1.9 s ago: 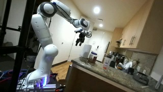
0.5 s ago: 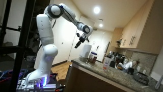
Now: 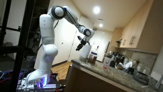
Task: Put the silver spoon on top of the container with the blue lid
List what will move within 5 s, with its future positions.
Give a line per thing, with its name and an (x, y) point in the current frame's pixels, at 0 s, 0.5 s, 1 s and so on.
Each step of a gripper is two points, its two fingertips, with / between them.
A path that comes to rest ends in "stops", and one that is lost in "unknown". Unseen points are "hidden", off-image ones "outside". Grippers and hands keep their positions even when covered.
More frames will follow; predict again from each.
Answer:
gripper: (77, 51)/(78, 51) (80, 52)/(83, 52) (83, 53)/(88, 53) (84, 54)/(88, 54) (85, 59)/(90, 58) (85, 60)/(90, 59) (85, 63)/(89, 62) (85, 63)/(89, 63) (86, 64)/(89, 64) stops

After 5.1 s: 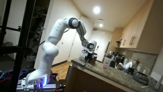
silver spoon: (88, 65) (88, 65) (88, 65) (88, 65) (88, 65) (88, 65) (88, 65) (88, 65) (88, 65) (89, 62) (88, 56)
gripper: (86, 63)/(89, 63) (85, 63)/(90, 63) (85, 63)/(90, 63) (85, 63)/(90, 63) (86, 63)/(90, 63) (85, 61)/(90, 61) (83, 63)/(88, 64) (85, 64)/(88, 64) (86, 64)/(87, 64) (88, 62)/(88, 62) (88, 56)/(88, 56)

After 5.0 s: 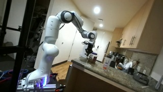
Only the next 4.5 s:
silver spoon: (88, 56) (90, 52) (92, 47) (93, 49) (94, 48) (94, 49) (94, 50) (93, 51) (94, 52) (94, 52)
gripper: (88, 56)/(88, 56) (89, 54)/(89, 54) (92, 47)/(92, 47) (93, 49)/(93, 49) (95, 48)/(95, 48) (94, 50)/(94, 50) (94, 50)/(94, 50) (93, 52)/(93, 52) stops

